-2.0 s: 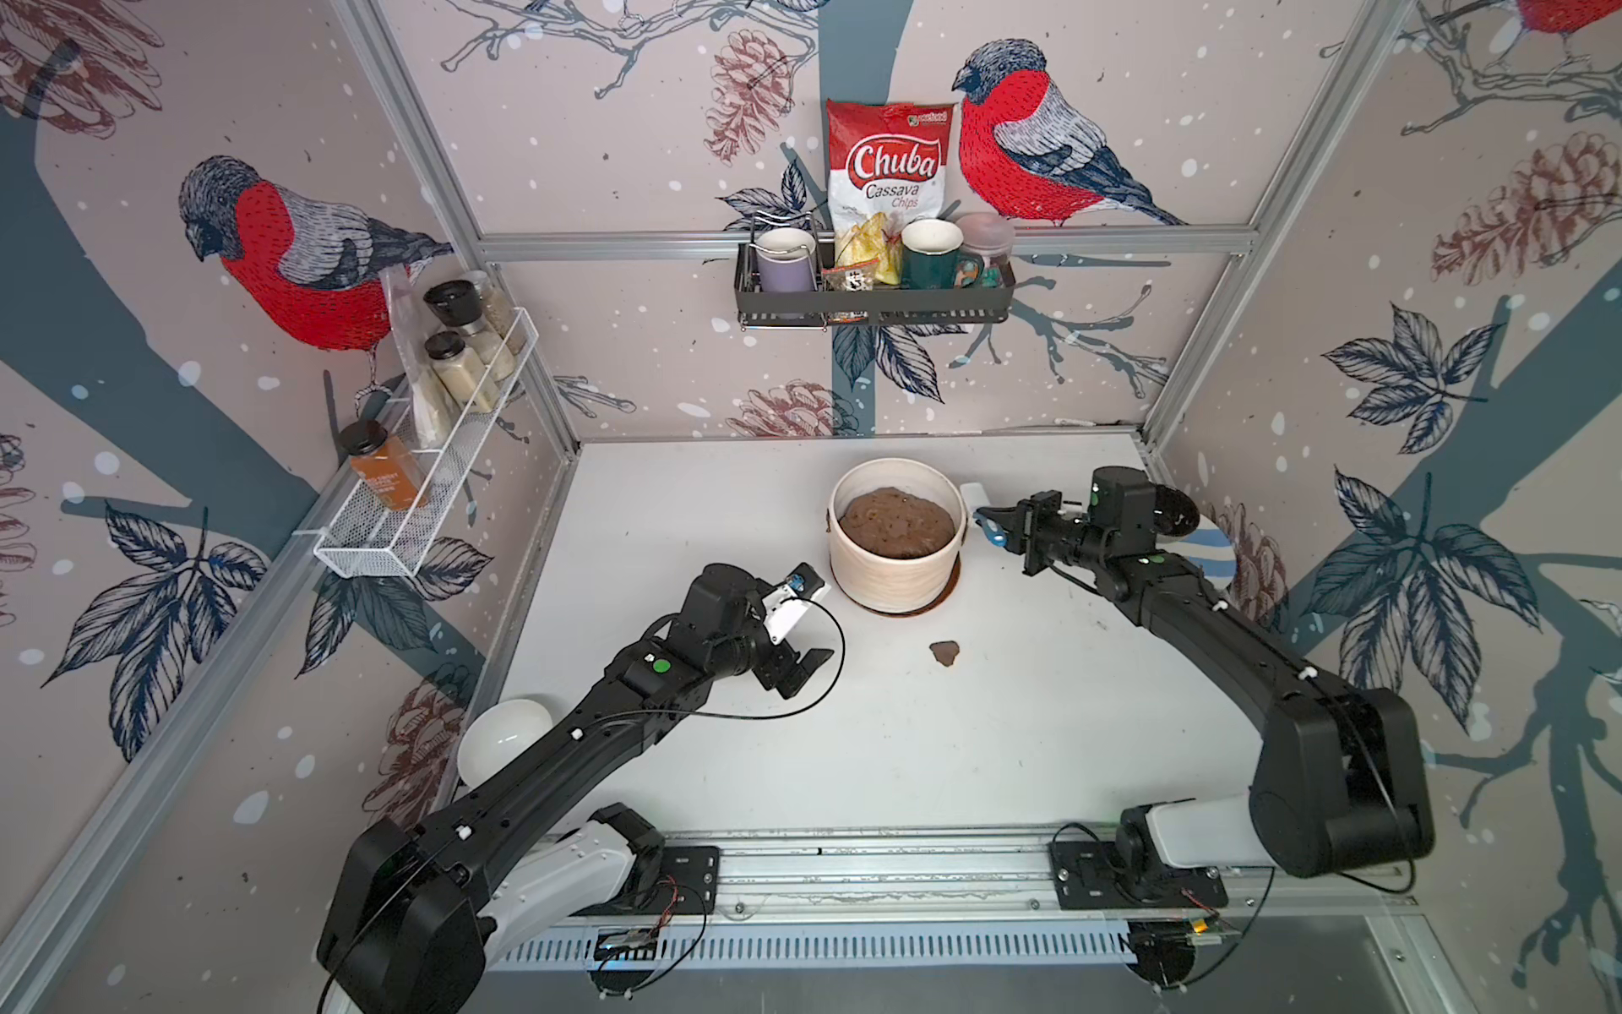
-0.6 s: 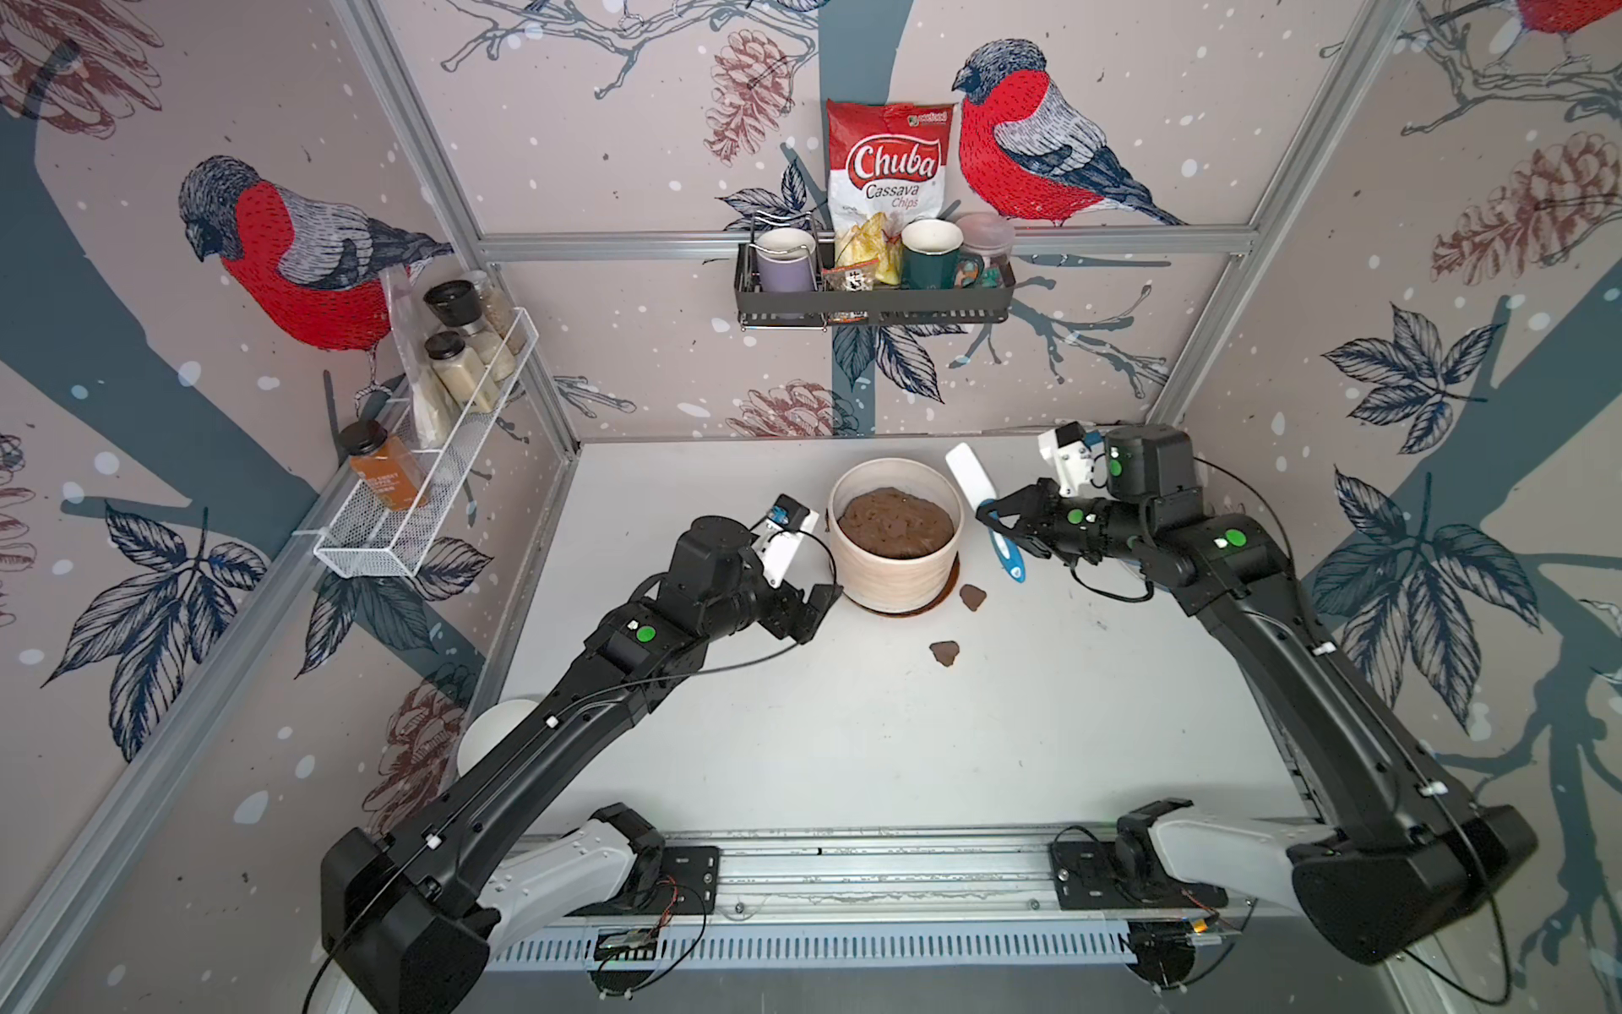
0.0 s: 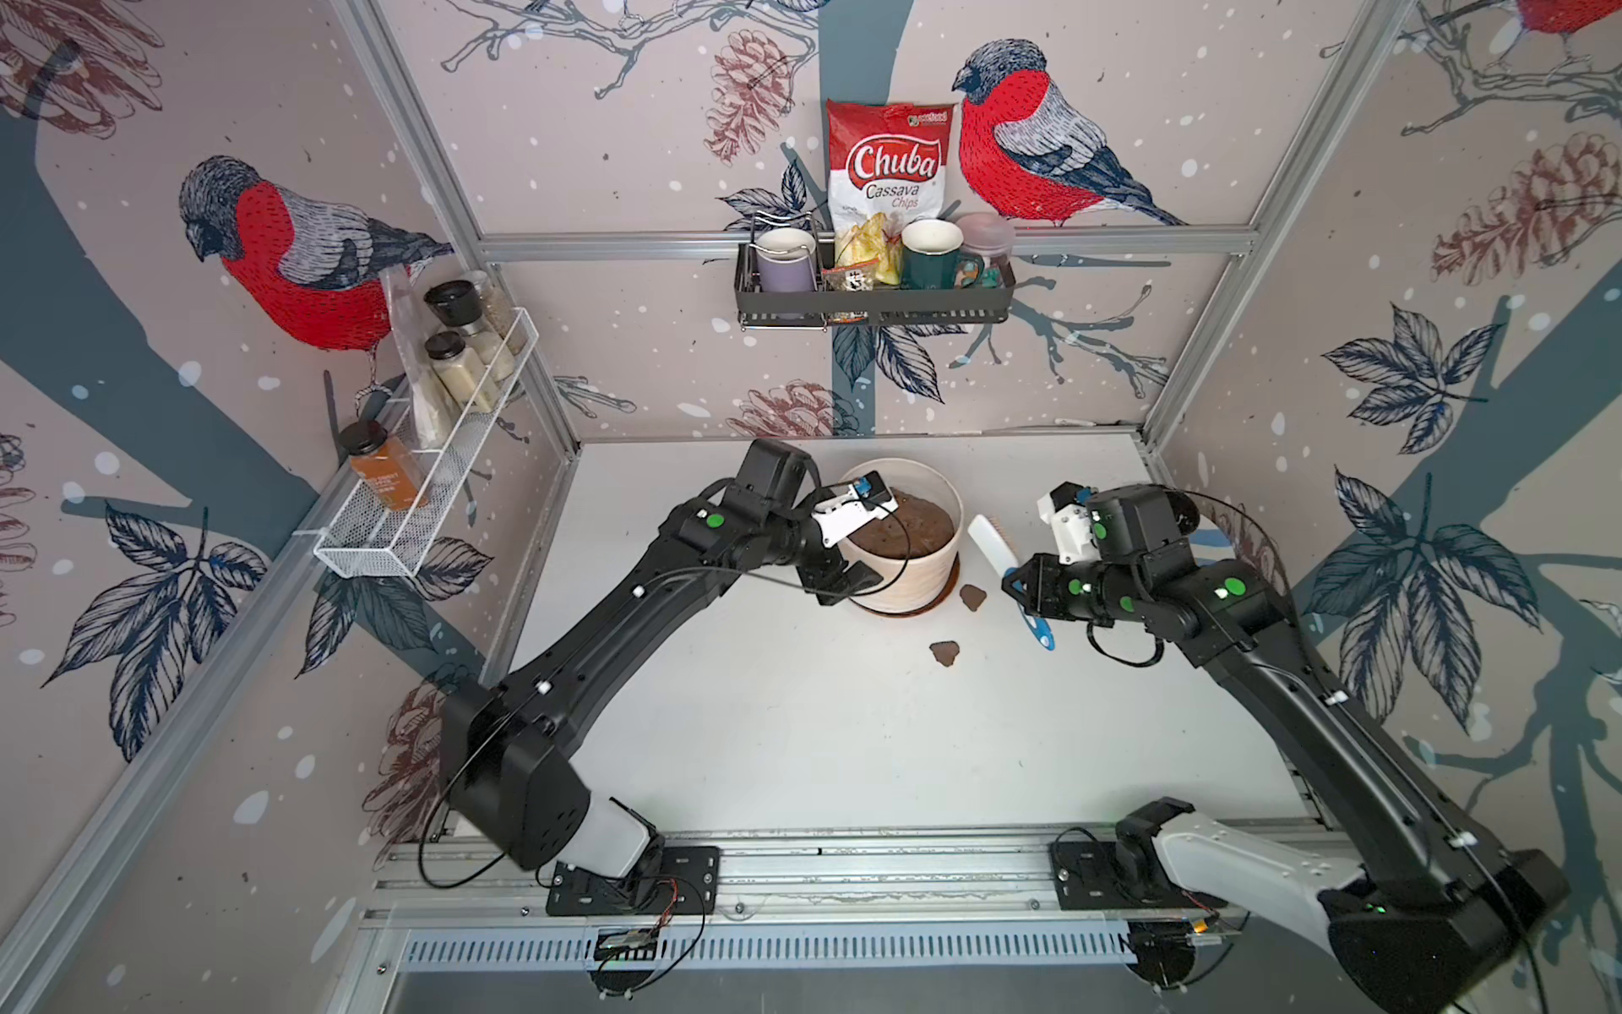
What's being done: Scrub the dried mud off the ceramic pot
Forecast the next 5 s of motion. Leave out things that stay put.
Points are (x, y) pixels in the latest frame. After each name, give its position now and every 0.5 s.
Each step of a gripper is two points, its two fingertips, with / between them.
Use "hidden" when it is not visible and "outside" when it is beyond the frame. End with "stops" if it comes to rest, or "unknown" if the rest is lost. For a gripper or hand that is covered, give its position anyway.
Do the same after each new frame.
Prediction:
cream ceramic pot with soil and saucer: (895, 537) (895, 537) (895, 537) (880, 537) (817, 558) (792, 573) (825, 549) (839, 538) stops
white and blue scrub brush: (1011, 581) (1018, 586) (1021, 586) (1016, 593) (999, 592) (987, 591) (955, 619) (910, 645) (906, 611) (907, 603) (948, 605)
brown mud piece: hidden hidden hidden hidden hidden (783, 621) (838, 585) (856, 573) (857, 573) (857, 573) hidden
robot's left gripper: (856, 525)/(880, 578) (896, 536)/(905, 570) (904, 558)/(909, 574) (906, 563)/(908, 567) (864, 569)/(867, 572) (850, 556)/(855, 557) (887, 505)/(894, 503) (893, 469)/(928, 458) (721, 525)/(785, 512) (697, 562)/(757, 561) (696, 562)/(756, 565)
robot's right gripper: (1005, 585)/(1011, 585) (1016, 595)/(1022, 596) (1015, 590)/(1021, 590) (1011, 591)/(1017, 592) (993, 593)/(998, 594) (980, 595)/(985, 596) (958, 623)/(964, 621) (911, 651)/(914, 646) (901, 617)/(904, 613) (908, 608)/(911, 604) (936, 622)/(939, 619)

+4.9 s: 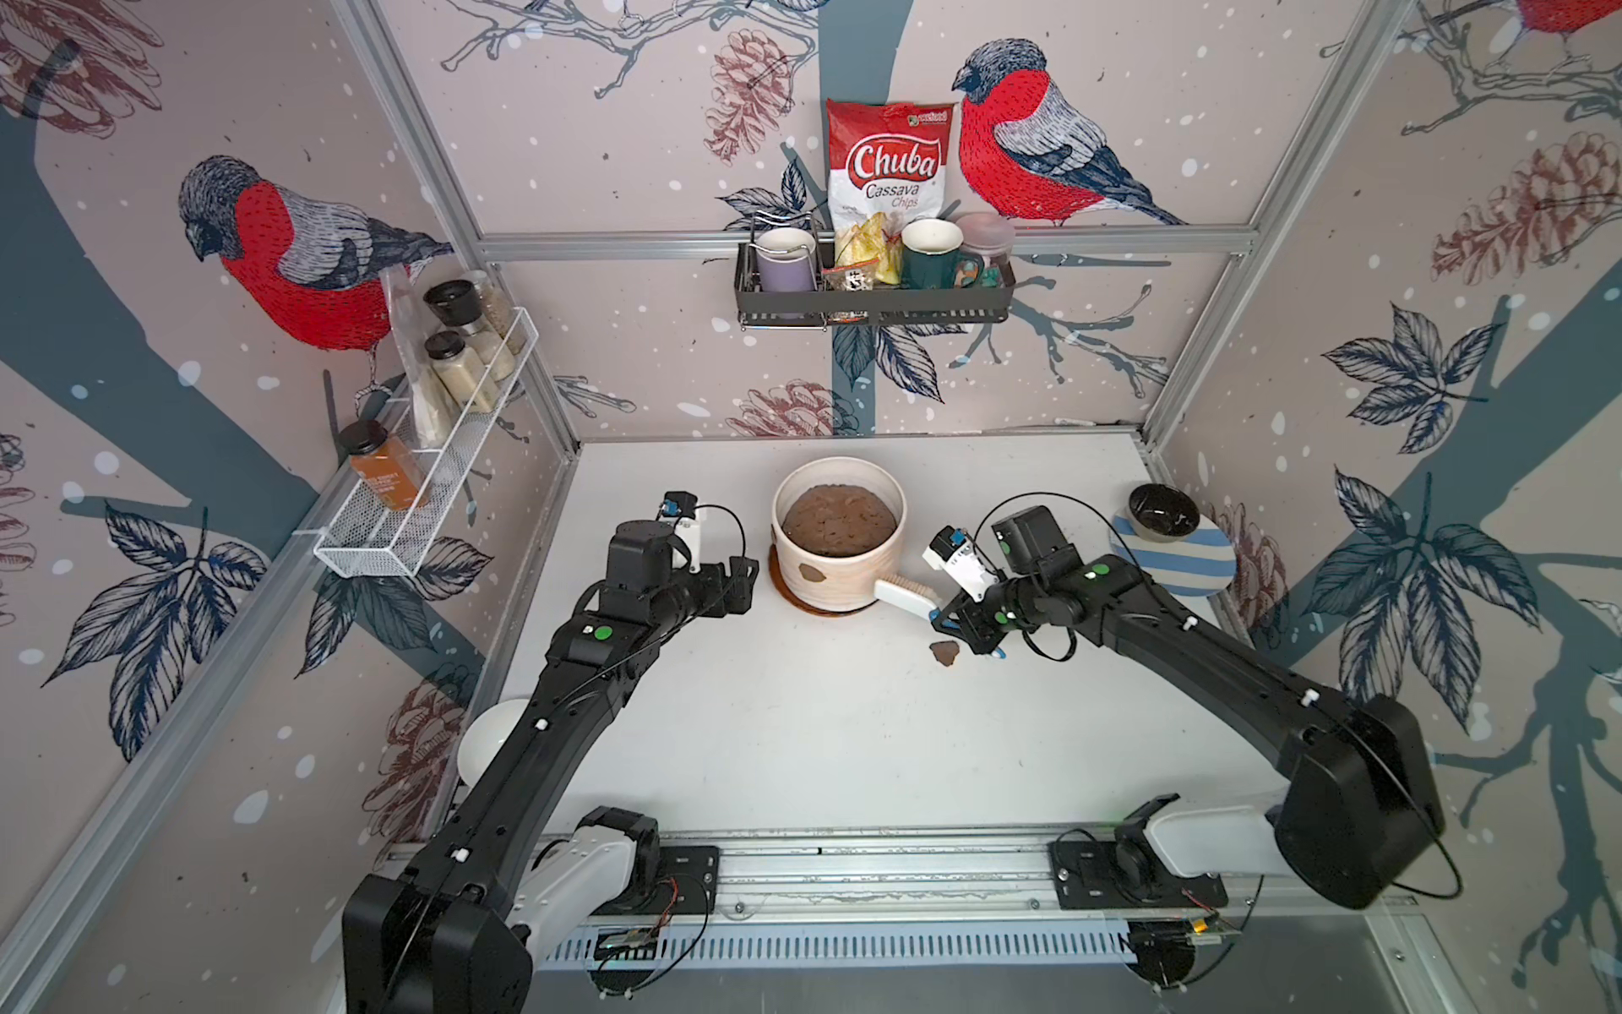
cream ceramic pot with soil and saucer: (836, 535) (836, 535) (836, 537) (831, 542) (807, 555) (796, 565) stops
white and blue scrub brush: (938, 616) (1016, 532) (1041, 546) (1041, 552) (1011, 571) (947, 612) (917, 627) (925, 593) (933, 559) (923, 555) (905, 566)
brown mud piece: (811, 573) (811, 573) (811, 573) hidden (788, 598) stops
robot's left gripper: (696, 563)/(755, 565) (765, 544)/(810, 572) (838, 530)/(865, 571) (868, 562)/(871, 566) (873, 544)/(878, 546) (855, 508)/(870, 502) (729, 503)/(791, 482) (697, 554)/(752, 545) (723, 541)/(754, 537) (740, 538)/(770, 534) (748, 541)/(776, 537)
robot's right gripper: (935, 626)/(939, 622) (1008, 538)/(1013, 539) (1045, 548)/(1050, 551) (1033, 555)/(1038, 558) (1015, 574)/(1020, 577) (938, 616)/(943, 614) (921, 648)/(923, 643) (958, 596)/(958, 589) (953, 552)/(951, 546) (913, 523)/(910, 518) (902, 543)/(898, 539)

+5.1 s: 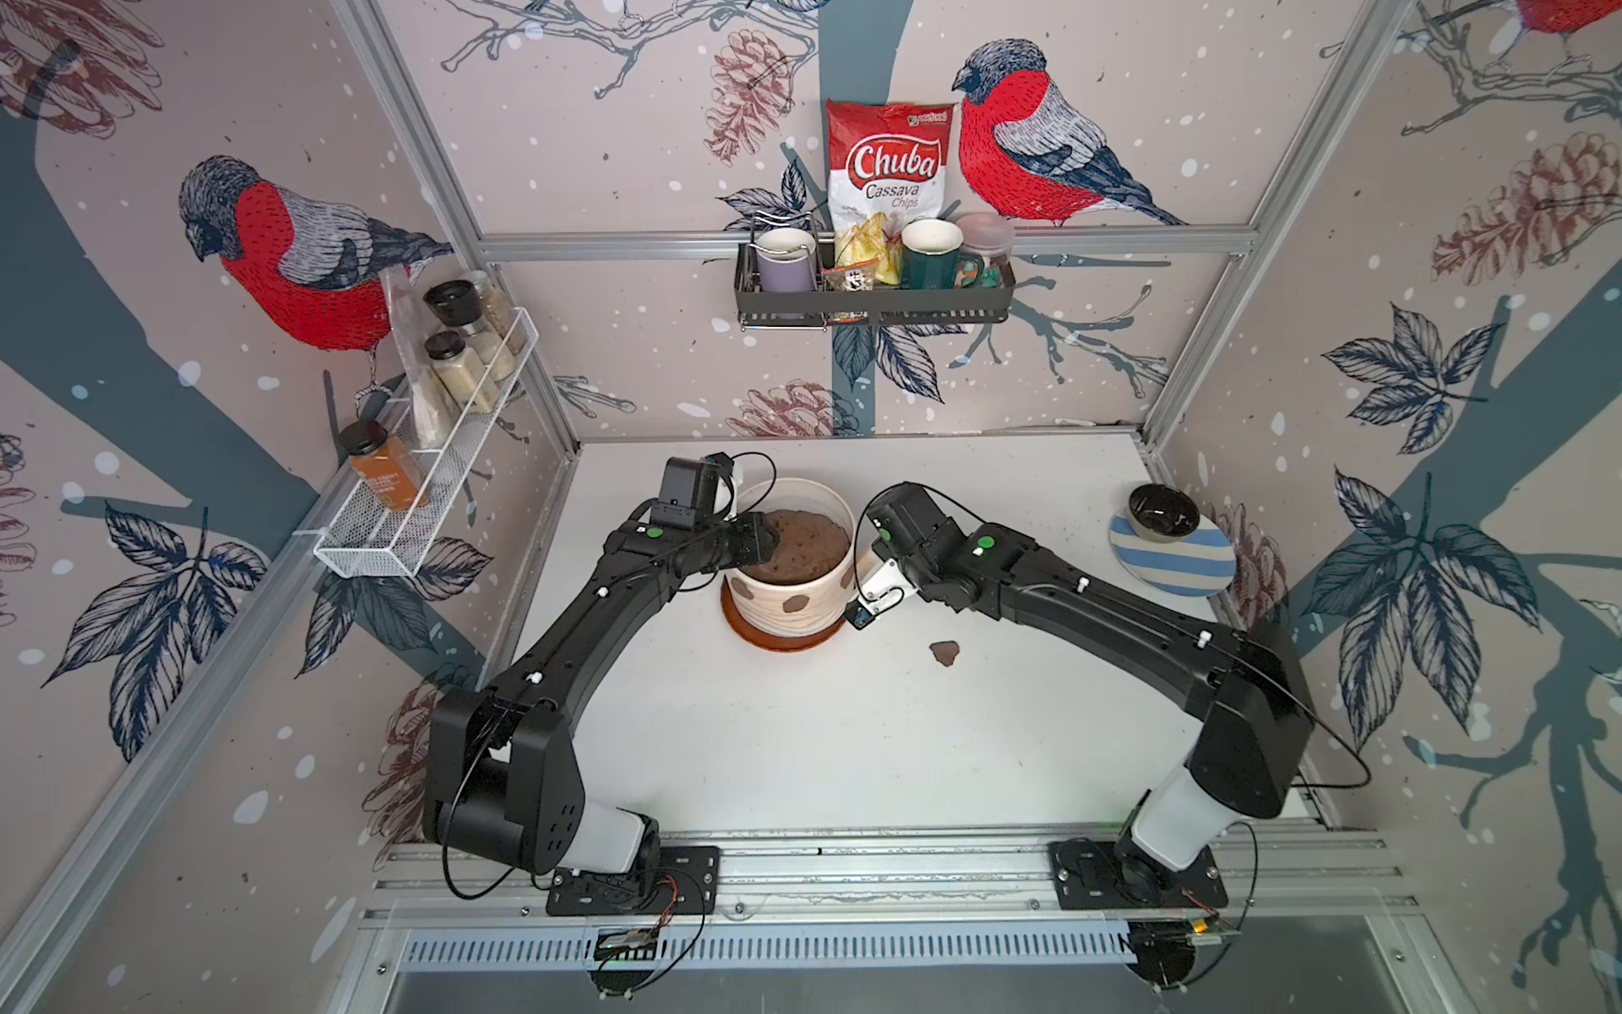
white and blue scrub brush: (902, 568) (897, 583) (928, 575) (905, 581) (908, 587) (918, 594) (905, 582) (909, 590) (912, 589) (928, 603) (891, 633)
brown mud piece: (849, 581) (847, 583) (847, 583) (847, 583) (847, 583) (847, 583) (847, 583) (847, 583) (847, 583) (874, 611) (874, 611)
robot's right gripper: (901, 547)/(896, 543) (895, 569)/(890, 564) (921, 587)/(918, 581) (908, 585)/(908, 579) (910, 599)/(910, 593) (927, 611)/(927, 605) (911, 586)/(911, 580) (937, 610)/(937, 605) (913, 597)/(915, 592) (937, 611)/(940, 607) (893, 648)/(893, 642)

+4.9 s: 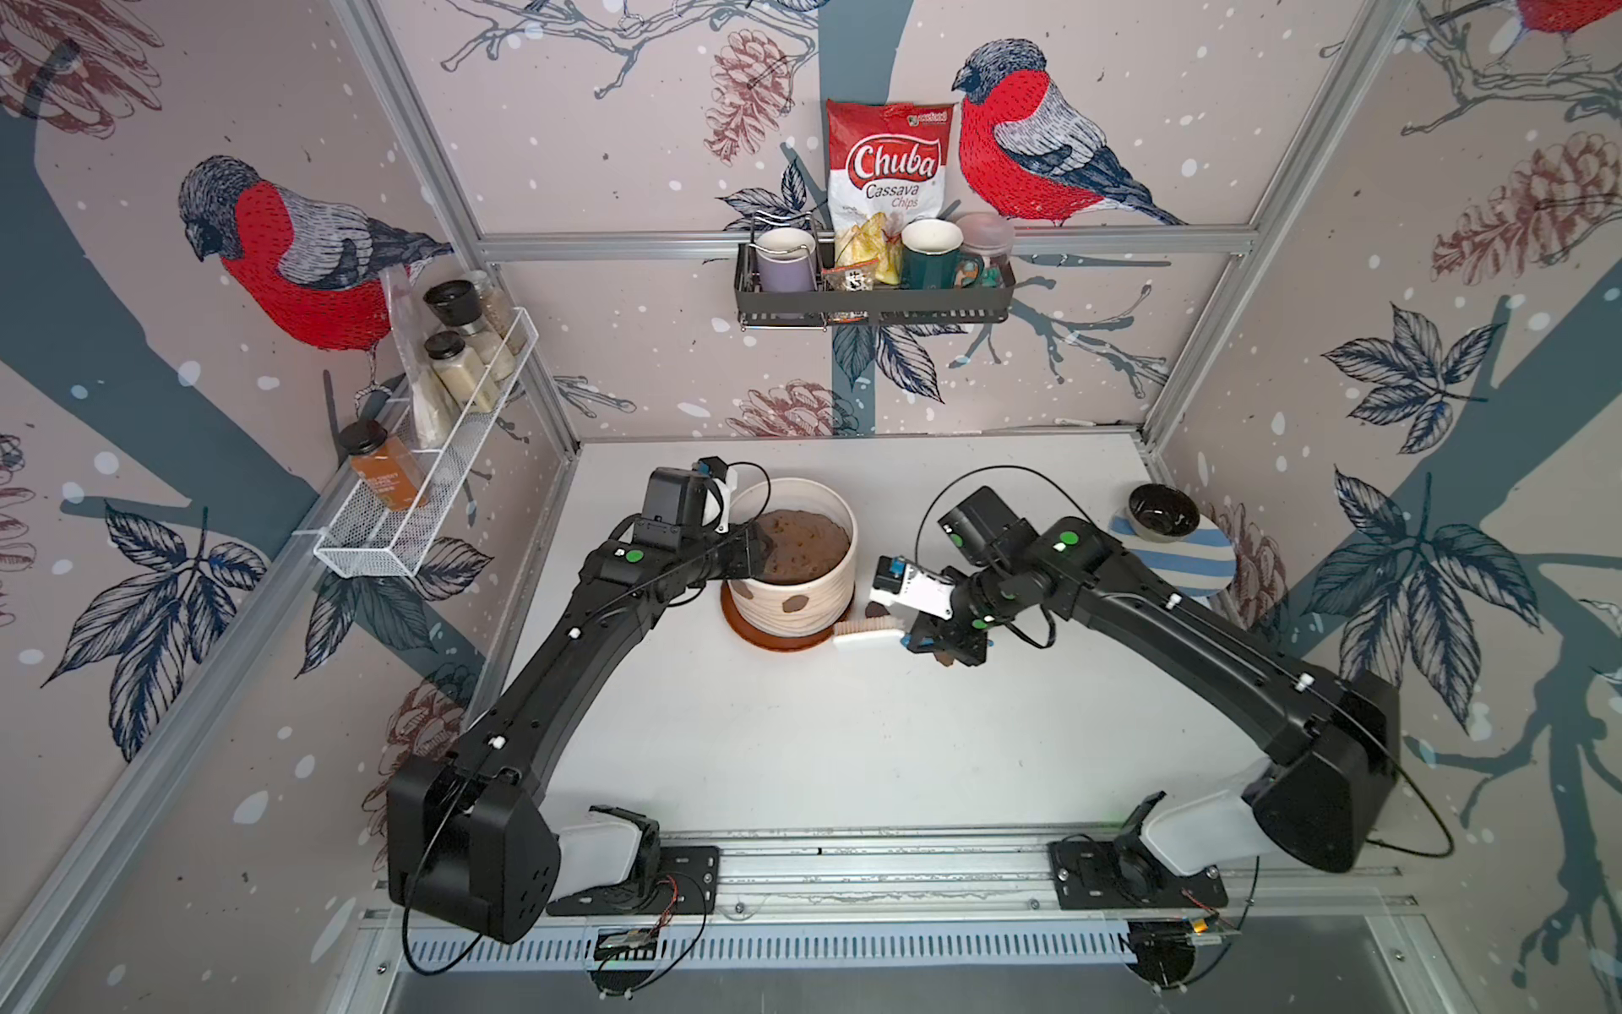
white and blue scrub brush: (900, 634) (832, 630) (861, 623) (920, 637) (852, 640) (773, 632) (791, 624) (860, 644) (938, 619) (973, 600) (978, 619)
brown mud piece: (796, 603) (796, 603) hidden (864, 629) hidden hidden hidden hidden (864, 629) stops
robot's left gripper: (737, 546)/(771, 544) (704, 562)/(744, 556) (705, 566)/(740, 561) (709, 564)/(743, 559) (712, 563)/(746, 558) (686, 565)/(730, 552) (692, 559)/(728, 546) (702, 570)/(734, 558) (695, 570)/(730, 559) (678, 569)/(717, 558) (667, 568)/(720, 555)
robot's right gripper: (912, 647)/(913, 641) (820, 631)/(822, 625) (858, 625)/(861, 622) (914, 642)/(917, 640) (884, 660)/(886, 655) (771, 637)/(775, 633) (758, 619)/(764, 617) (862, 646)/(868, 645) (910, 648)/(915, 646) (978, 587)/(983, 587) (975, 621)/(979, 624)

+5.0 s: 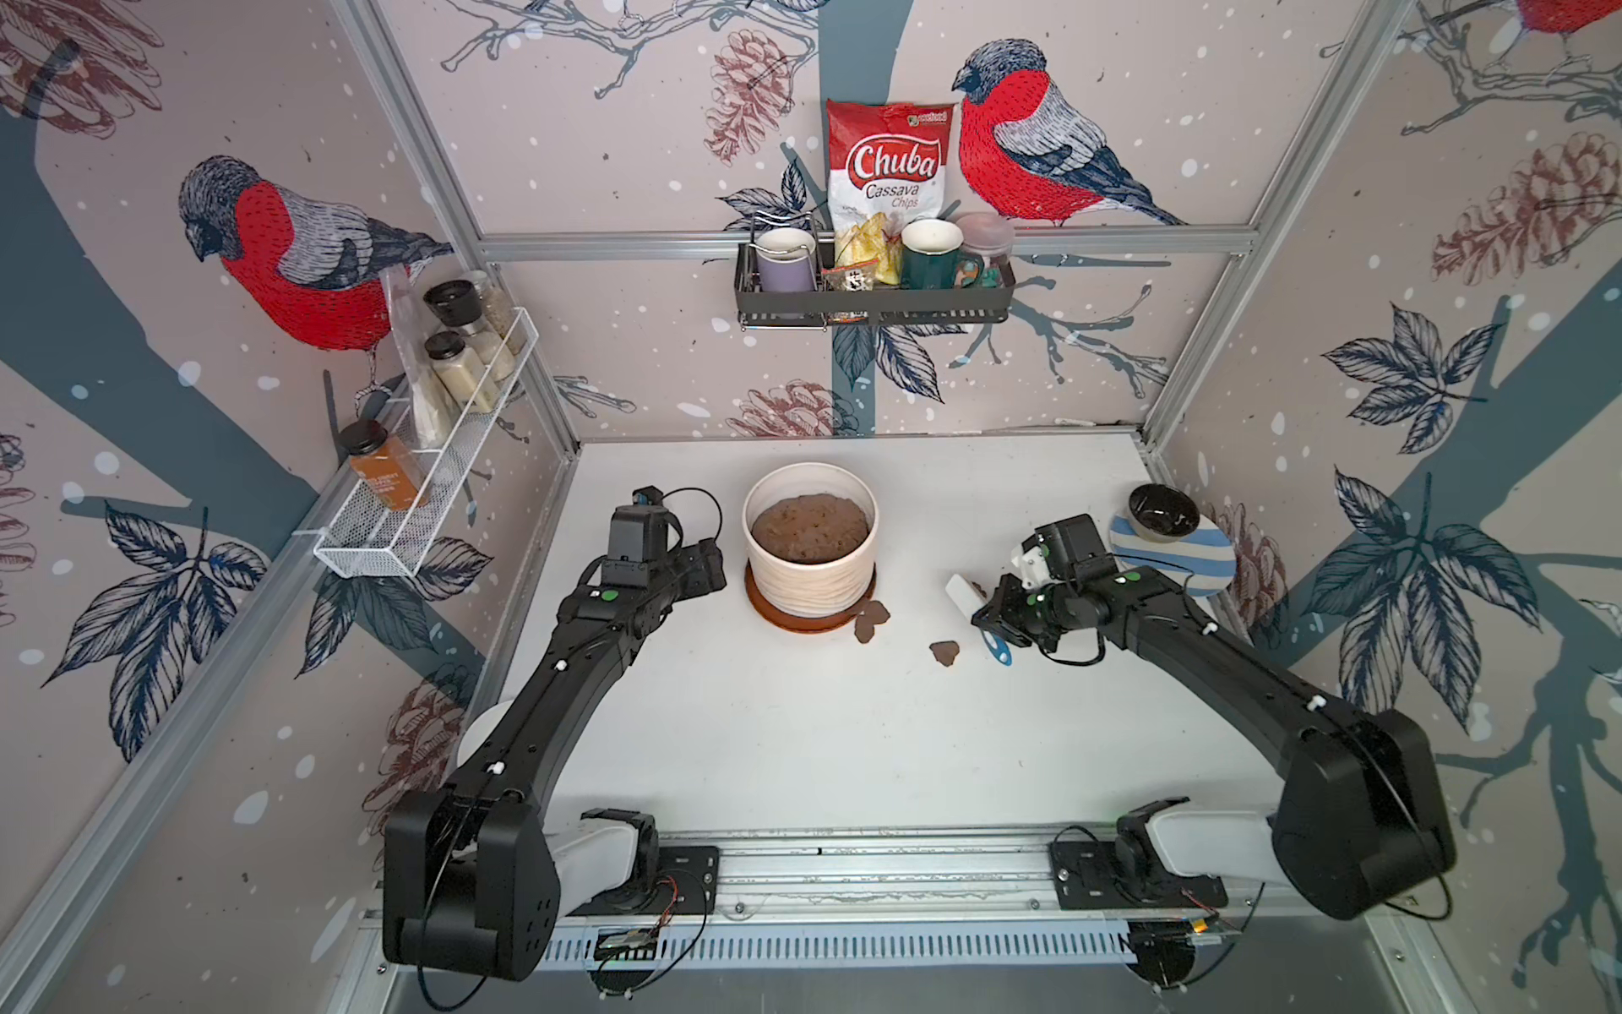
cream ceramic pot with soil and saucer: (811, 548) (811, 548) (811, 548) (811, 548) (811, 548) (811, 548) (820, 546) (855, 537) stops
white and blue scrub brush: (978, 619) (1095, 608) (1095, 692) (1076, 673) stops
robot's left gripper: (667, 568)/(720, 555) (645, 569)/(708, 555) (637, 569)/(701, 555) (637, 568)/(701, 554) (641, 569)/(705, 557) (660, 568)/(721, 559) (650, 570)/(712, 559) (636, 610)/(698, 596) (628, 590)/(692, 581) (641, 581)/(702, 576) (651, 575)/(712, 574)
robot's right gripper: (975, 621)/(979, 624) (1072, 607)/(1076, 612) (1094, 688)/(1099, 699) (1056, 657)/(1069, 678) (1012, 539)/(1071, 573) (864, 514)/(931, 511) (877, 514)/(940, 513) (916, 509)/(981, 516) (1032, 506)/(1088, 540) (1062, 572)/(1128, 584) (1057, 571)/(1120, 579)

